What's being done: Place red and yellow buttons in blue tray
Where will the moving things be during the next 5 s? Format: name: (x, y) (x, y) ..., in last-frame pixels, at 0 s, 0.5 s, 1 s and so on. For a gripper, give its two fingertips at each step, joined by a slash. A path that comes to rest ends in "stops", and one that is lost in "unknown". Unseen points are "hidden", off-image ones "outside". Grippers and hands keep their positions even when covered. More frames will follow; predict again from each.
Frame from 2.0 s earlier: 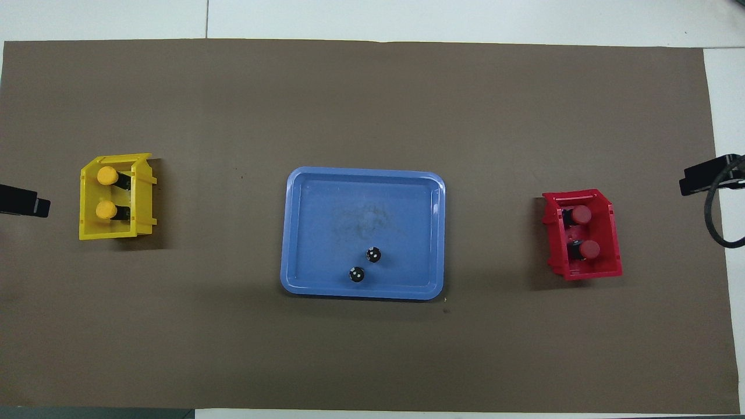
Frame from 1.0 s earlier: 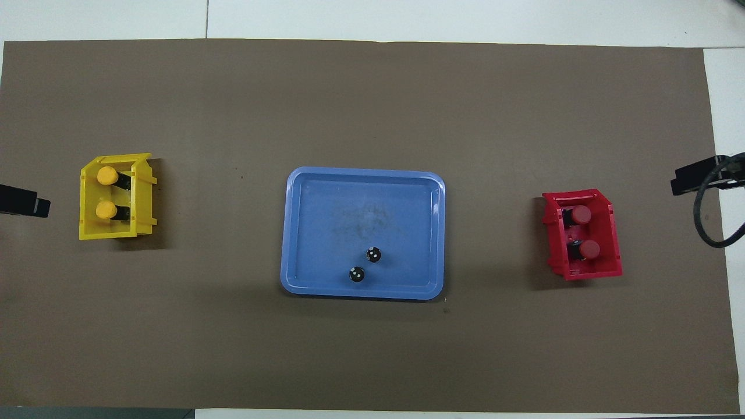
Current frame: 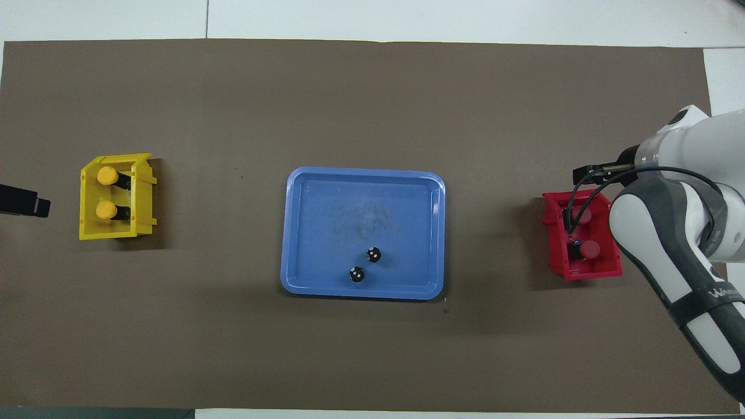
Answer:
red button: (577, 215) (577, 215) (577, 215) (577, 215) (577, 215) (573, 187) hidden hidden hidden (375, 208) (375, 208)
yellow button: (113, 177) (113, 177) (113, 177) (113, 177) (113, 177) (113, 177) (113, 177) (113, 177) (113, 177) (120, 157) hidden
robot's left gripper: (40, 208)/outside (33, 207)/outside (10, 210)/outside (10, 211)/outside (9, 212)/outside (33, 198)/outside (100, 175)/(62, 175) (112, 172)/(81, 173) (120, 173)/(98, 174) (83, 147)/(59, 147) (232, 153)/(209, 155)
robot's right gripper: (611, 176)/(577, 178) (595, 192)/(564, 194) (592, 202)/(563, 204) (594, 209)/(566, 211) (587, 210)/(570, 212) (616, 181)/(598, 185) (446, 169)/(427, 168) (388, 193)/(371, 192) (388, 206)/(371, 205) (405, 186)/(372, 184) (563, 166)/(524, 167)

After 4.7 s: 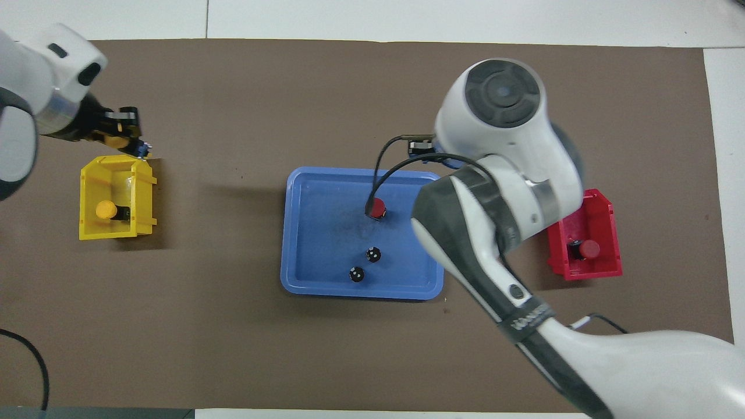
red button: (584, 249) (584, 249) (584, 249) (584, 249) (584, 249) (584, 249) hidden hidden hidden (416, 213) (416, 213)
yellow button: (125, 143) hidden hidden (334, 207) stops
yellow button: (112, 211) (112, 211) (112, 211) hidden hidden (112, 211) (112, 211) (112, 211) (169, 200) (250, 187) (301, 211)
robot's left gripper: (128, 136)/(103, 138) (290, 174)/(269, 177) (341, 203)/(323, 206) (336, 190)/(295, 199) (182, 159)/(136, 166) (99, 183)/(63, 186) (110, 202)/(80, 205) (119, 207)/(97, 208) (87, 180)/(65, 181) (257, 180)/(237, 182) (311, 207)/(292, 209)
robot's right gripper: (461, 160)/(425, 159) (597, 196)/(562, 199) (601, 228)/(571, 235) (600, 235)/(571, 242) (596, 244)/(571, 251) (599, 237)/(581, 242) (492, 192)/(471, 194) (436, 195)/(417, 196) (423, 209)/(405, 210) (470, 189)/(425, 186) (626, 178)/(568, 167)

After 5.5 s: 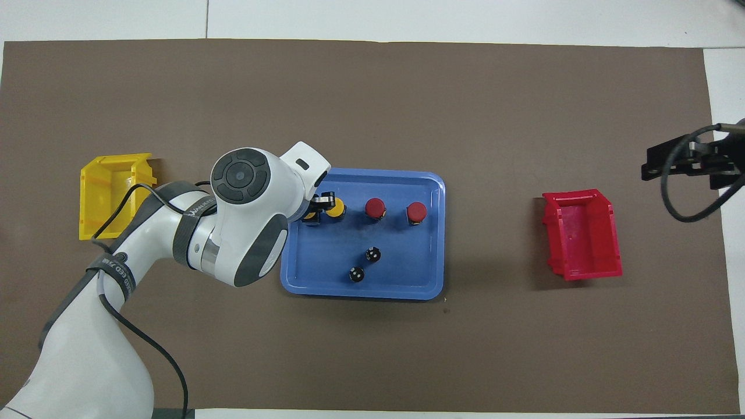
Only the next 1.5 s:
robot's left gripper: (319, 204)/(295, 207) (321, 191)/(281, 197) (277, 167)/(229, 172) (129, 161)/(71, 166)

